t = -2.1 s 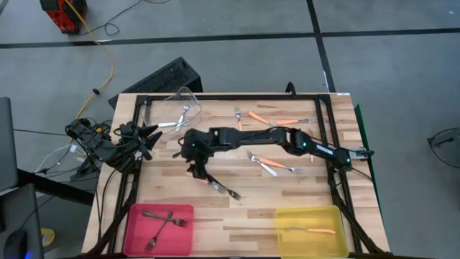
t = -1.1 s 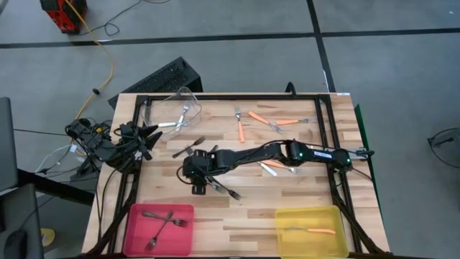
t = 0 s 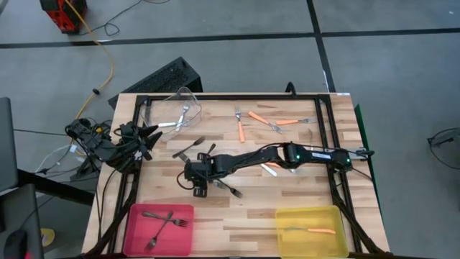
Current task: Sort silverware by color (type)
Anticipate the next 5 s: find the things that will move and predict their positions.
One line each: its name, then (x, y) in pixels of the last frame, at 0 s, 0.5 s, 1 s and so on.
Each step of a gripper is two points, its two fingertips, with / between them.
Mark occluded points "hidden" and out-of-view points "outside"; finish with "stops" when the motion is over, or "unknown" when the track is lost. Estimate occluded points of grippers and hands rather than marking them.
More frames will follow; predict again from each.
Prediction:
orange-handled fork: (206, 181) (205, 178) (205, 174) (203, 167) (202, 157) (207, 168) (221, 189) (235, 201) (244, 197) (252, 194) (264, 190)
dark metal fork: (225, 186) (228, 181) (231, 177) stops
robot's right gripper: (195, 179)/(196, 172) (193, 178)/(194, 174) (189, 178)/(190, 175) (188, 169)/(188, 165) (189, 158)/(190, 154) (197, 171)/(197, 167) (208, 196)/(208, 192) (216, 209)/(215, 205) (223, 204)/(222, 199) (234, 197)/(234, 192) (252, 191)/(252, 187)

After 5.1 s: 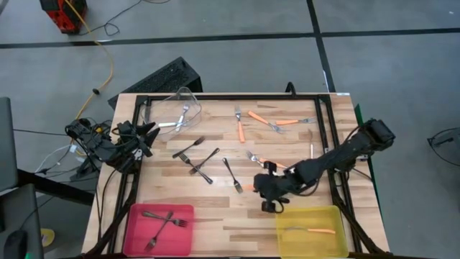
orange-handled fork: (267, 190) (291, 206) (308, 222) (312, 230) (313, 238) (313, 242) stops
robot's right gripper: (254, 193)/(254, 189) (277, 208)/(277, 203) (296, 226)/(297, 221) (297, 229)/(298, 225) (299, 237)/(300, 233) (298, 241)/(298, 237) (298, 241)/(299, 235) (298, 242)/(299, 233) (295, 233)/(296, 224) (271, 196)/(273, 188) (236, 163)/(240, 156)

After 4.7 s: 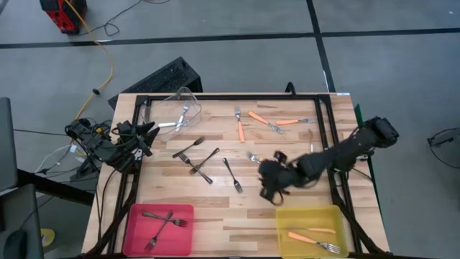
robot's right gripper: (258, 180)/(261, 172) (228, 166)/(231, 159) (226, 175)/(230, 168) (227, 173)/(231, 166) (244, 166)/(247, 159) (237, 171)/(241, 164) (220, 176)/(221, 168) (207, 168)/(204, 158) stops

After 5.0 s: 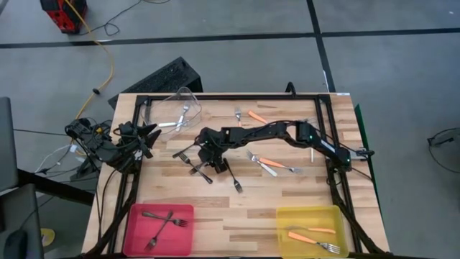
dark metal fork: (205, 161) (204, 161) (202, 160) (202, 158) (202, 153) (194, 160) (186, 167) (176, 184) (162, 214) (162, 217) (164, 218)
dark metal fork: (195, 168) (195, 168) (196, 168) (196, 167) (198, 168) (200, 175) (201, 182) (202, 186) stops
robot's right gripper: (204, 166)/(201, 159) (207, 164)/(206, 161) (207, 163)/(207, 163) (202, 159)/(202, 159) (202, 153)/(202, 153) (199, 146)/(199, 146) (194, 156)/(194, 156) (173, 184)/(173, 183) (164, 215)/(163, 214) (161, 222)/(161, 221) (164, 224)/(164, 223)

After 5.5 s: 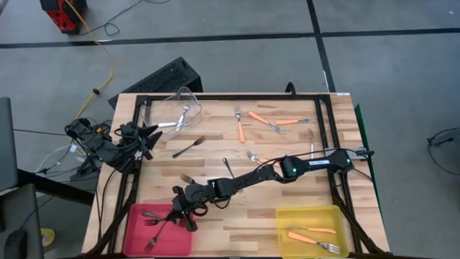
robot's right gripper: (166, 220)/(166, 220) (167, 219)/(167, 219) (167, 220)/(167, 218) (167, 221)/(166, 218) (165, 214)/(164, 211) (163, 195)/(162, 192) (184, 148)/(183, 145) (223, 114)/(223, 111) (249, 128)/(249, 125) (251, 108)/(251, 105) (259, 109)/(259, 106)

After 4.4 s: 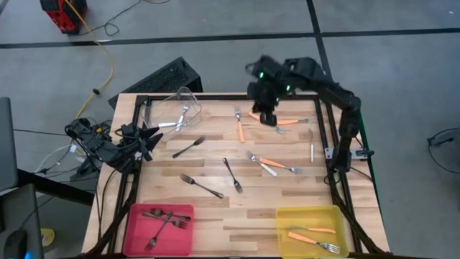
robot's left gripper: (159, 128)/(163, 134) (154, 121)/(158, 125) (161, 130)/(164, 135) (159, 128)/(162, 132) (156, 123)/(160, 127) stops
robot's right gripper: (253, 115)/(253, 112) (251, 104)/(251, 102) (295, 110)/(295, 108) (291, 120)/(292, 118) (269, 124)/(273, 116) (273, 146)/(278, 138) (295, 148)/(305, 145) (308, 147)/(319, 145) (306, 150)/(316, 148) (305, 151)/(310, 150) (305, 149)/(307, 149)

